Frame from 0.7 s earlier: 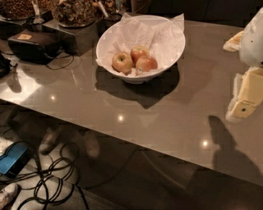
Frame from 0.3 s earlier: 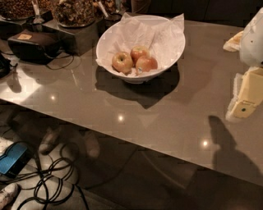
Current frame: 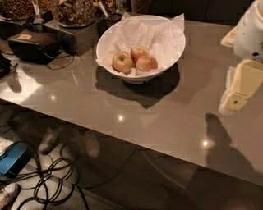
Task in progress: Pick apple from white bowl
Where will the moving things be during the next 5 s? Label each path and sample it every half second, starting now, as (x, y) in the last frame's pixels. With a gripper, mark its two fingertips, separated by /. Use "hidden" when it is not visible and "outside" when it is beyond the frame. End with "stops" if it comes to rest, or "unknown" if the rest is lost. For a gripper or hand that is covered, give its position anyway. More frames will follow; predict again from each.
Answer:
robot gripper with yellow fingers: (224, 112)/(222, 43) (206, 95)/(212, 34) (189, 84)/(201, 31) (178, 79)/(195, 30) (179, 79)/(197, 30) (166, 75)/(185, 32) (157, 70)/(178, 33) (153, 65)/(173, 30) (146, 61)/(167, 29) (140, 58)/(163, 29) (134, 57)/(162, 33)

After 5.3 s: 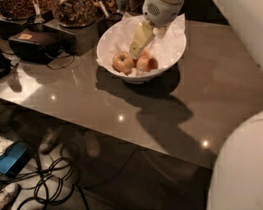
red apple with sticker: (146, 66) (146, 66) (146, 66) (146, 66) (146, 66) (148, 66) hidden hidden (150, 64) (148, 61) (147, 51)
robot gripper with yellow fingers: (133, 57)/(160, 38) (131, 59)/(158, 41) (131, 62)/(158, 45) (134, 66)/(160, 50) (136, 73)/(162, 56) (135, 74)/(160, 60) (136, 75)/(159, 61) (139, 75)/(157, 62) (139, 73)/(157, 61) (140, 71)/(155, 56) (140, 64)/(154, 46)

